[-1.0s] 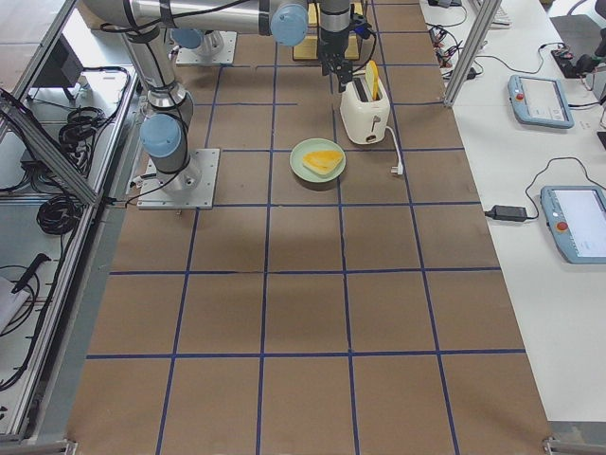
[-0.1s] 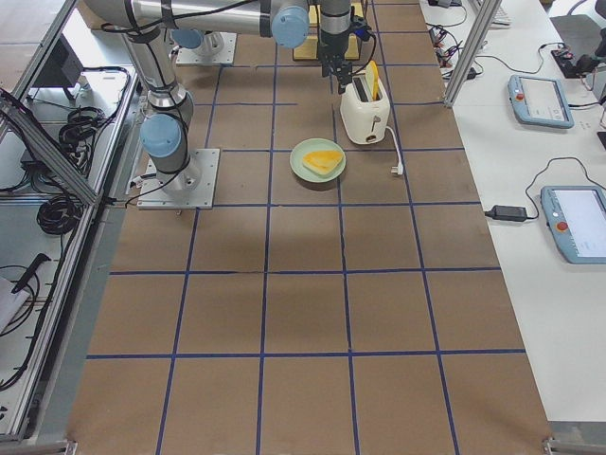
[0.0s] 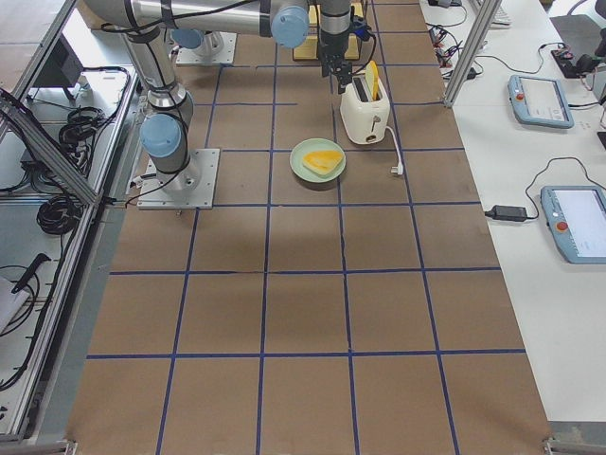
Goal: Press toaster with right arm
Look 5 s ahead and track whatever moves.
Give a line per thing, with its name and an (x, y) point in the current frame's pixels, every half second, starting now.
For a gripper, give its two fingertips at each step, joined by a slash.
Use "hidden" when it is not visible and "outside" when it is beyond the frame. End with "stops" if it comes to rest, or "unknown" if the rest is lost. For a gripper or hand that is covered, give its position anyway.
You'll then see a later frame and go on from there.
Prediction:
black robot gripper: (325, 76)/(341, 93) (330, 85)/(351, 97) (347, 98)/(372, 101) (360, 110)/(386, 105) (363, 115)/(378, 112) (365, 120)/(370, 119) (370, 121)/(372, 121) (376, 122)/(378, 122) (375, 126)/(377, 126) (374, 129)/(376, 129) (373, 132)/(375, 132)

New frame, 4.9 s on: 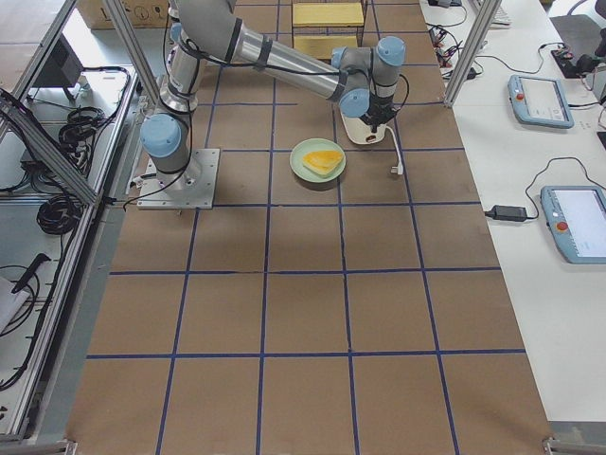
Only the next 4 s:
black robot gripper: (373, 132)/(375, 132) (372, 133)/(374, 133) (372, 134)/(374, 134) (372, 135)/(374, 135) (372, 135)/(374, 135) (373, 126)/(383, 126) (369, 115)/(386, 116) (347, 89)/(373, 96) (336, 76)/(366, 85)

